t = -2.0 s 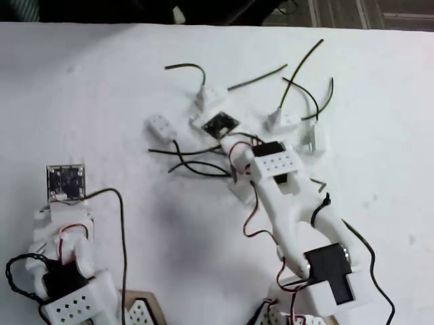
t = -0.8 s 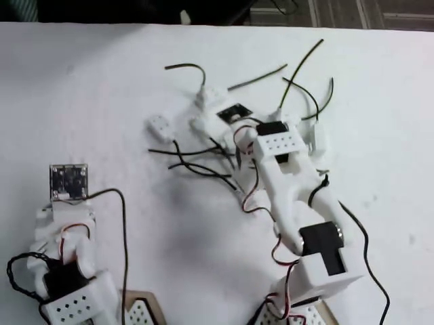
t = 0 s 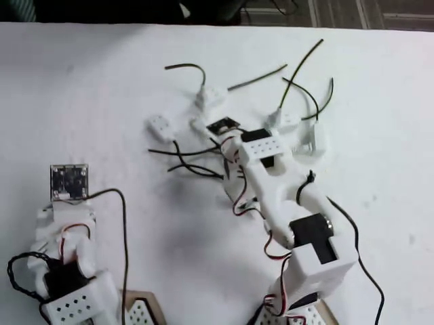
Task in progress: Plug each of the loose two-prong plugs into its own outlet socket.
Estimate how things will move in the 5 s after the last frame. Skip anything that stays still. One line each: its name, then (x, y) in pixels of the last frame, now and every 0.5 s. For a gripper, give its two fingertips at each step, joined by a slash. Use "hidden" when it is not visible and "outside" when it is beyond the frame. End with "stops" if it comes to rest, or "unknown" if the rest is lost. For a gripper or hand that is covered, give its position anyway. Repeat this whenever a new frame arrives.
white plug with curved black wire: (238, 190) (216, 190) (205, 191) (202, 192) (204, 180) (238, 171) (260, 167) (269, 166) (278, 165) stops
white socket with curved black wire: (161, 128) (158, 128) (158, 128) (159, 127) (159, 127) (159, 127) (159, 127) (159, 127) (159, 127) (155, 128) (151, 129)
left gripper: (70, 219)/(77, 219) (70, 219)/(77, 219) (70, 219)/(77, 219) (70, 219)/(77, 219) (70, 219)/(77, 219) (65, 204)/(74, 204) (80, 178)/(93, 178) (109, 148)/(127, 148) (138, 118)/(161, 118) (139, 122)/(161, 123) (140, 125)/(161, 127)
right gripper: (240, 204)/(256, 194) (220, 207)/(235, 196) (210, 208)/(223, 197) (205, 207)/(217, 197) (203, 192)/(214, 182) (234, 178)/(247, 172) (255, 172)/(268, 168) (262, 167)/(277, 166) (270, 163)/(285, 163) stops

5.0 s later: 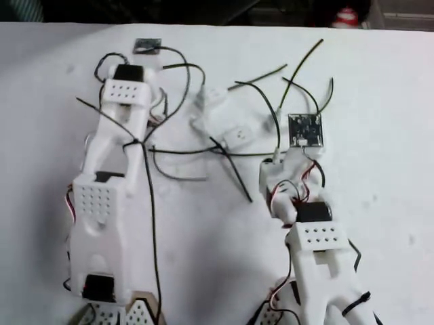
white plug with curved black wire: (275, 166) (275, 167) (275, 167) (275, 167) (275, 167) (274, 167) (273, 166) (268, 165) (233, 190) (212, 212) (212, 213)
white socket with curved black wire: (151, 129) (152, 129) (151, 129) (149, 129) hidden hidden hidden (167, 216) stops
left gripper: (140, 125)/(161, 127) (138, 128)/(166, 132) (138, 131)/(166, 137) (135, 126)/(156, 131) (123, 136)/(144, 144) (131, 174)/(149, 186) (140, 185)/(158, 196) (141, 183)/(158, 194) (133, 167)/(150, 175) (154, 187)/(168, 196) (169, 193)/(183, 202)
right gripper: (267, 164)/(283, 164) (267, 165)/(282, 165) (267, 165)/(282, 165) (267, 165)/(282, 165) (267, 165)/(282, 165) (266, 164)/(282, 164) (264, 162)/(280, 162) (259, 160)/(275, 159) (222, 184)/(239, 180) (203, 209)/(218, 202) (202, 211)/(217, 203)

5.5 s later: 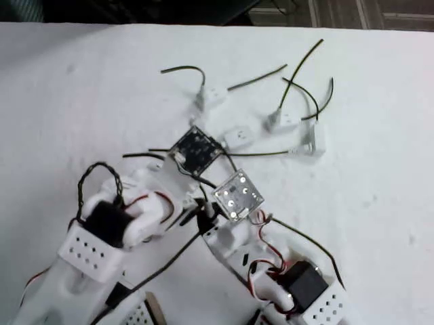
white plug with curved black wire: (211, 214) (214, 213) (227, 199) (202, 195) (175, 191) (170, 190) (174, 188) (174, 190) (175, 195) (178, 199) (182, 201)
white socket with curved black wire: (167, 216) (167, 216) (167, 216) (167, 216) (167, 216) (167, 215) (168, 215) (169, 217) (171, 220) (172, 222) (174, 223)
left gripper: (184, 198)/(198, 207) (179, 199)/(193, 205) (115, 186)/(131, 189) (60, 214)/(78, 210) (70, 226)/(88, 223) stops
right gripper: (201, 212)/(216, 204) (202, 210)/(218, 203) (207, 195)/(223, 188) (184, 200)/(198, 191) (164, 202)/(177, 192) (160, 200)/(173, 190) (163, 198)/(176, 188) (163, 200)/(176, 190) (166, 205)/(179, 194) (169, 208)/(182, 198) (173, 209)/(186, 200)

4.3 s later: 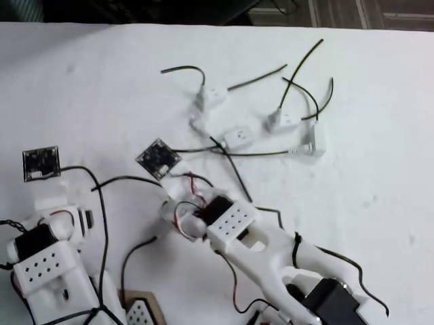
white plug with curved black wire: (176, 198) (180, 200) (185, 202) (190, 204) (192, 208) (191, 217) (189, 221) (188, 220) (203, 206) (239, 183) (308, 165)
white socket with curved black wire: (172, 222) (174, 223) (174, 223) (174, 223) (175, 226) (177, 235) (178, 240) (178, 240) (191, 226) (220, 202) (287, 183)
right gripper: (167, 207)/(180, 197) (172, 209)/(184, 198) (176, 210)/(189, 201) (180, 212)/(194, 204) (183, 217)/(197, 209) (184, 226)/(197, 217) (184, 231)/(196, 221) (181, 230)/(194, 220) (196, 216)/(210, 206) (231, 193)/(246, 185) (299, 175)/(314, 170)

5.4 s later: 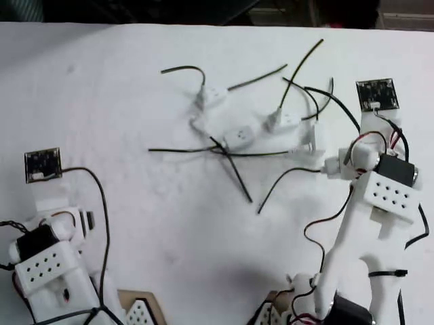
white plug with curved black wire: (363, 150) (351, 163) stops
white socket with curved black wire: (341, 168) hidden (340, 179) stops
white plug with straight black wire: (199, 127) (199, 127) (199, 127) (199, 127) (199, 127) (222, 157) (241, 182) hidden hidden (212, 223) (208, 208)
right gripper: (353, 160)/(368, 158) (295, 165)/(321, 160) (222, 173)/(248, 160) (224, 177)/(245, 168) (235, 183)/(249, 176) (260, 189)/(270, 184) (274, 198)/(282, 194) (248, 217)/(255, 212) (222, 236)/(228, 231) (215, 243)/(222, 237) (216, 222)/(226, 217)

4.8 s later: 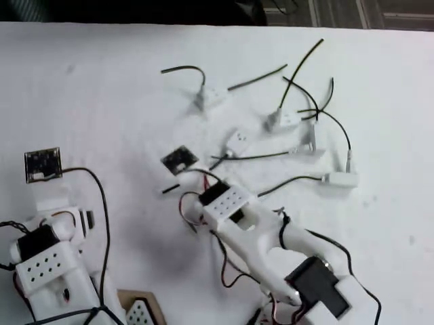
white plug with straight black wire: (205, 218) (213, 194) (231, 205) (242, 212) (242, 212) (240, 213) (232, 220) (229, 224) (211, 201) stops
right gripper: (214, 238)/(220, 232) (218, 197)/(235, 193) (220, 203)/(242, 202) (229, 208)/(247, 201) (245, 220)/(246, 198) (240, 236)/(240, 215) (234, 228)/(234, 216) (226, 227)/(232, 217) (213, 211)/(228, 198) (215, 216)/(226, 200) (217, 220)/(225, 201)

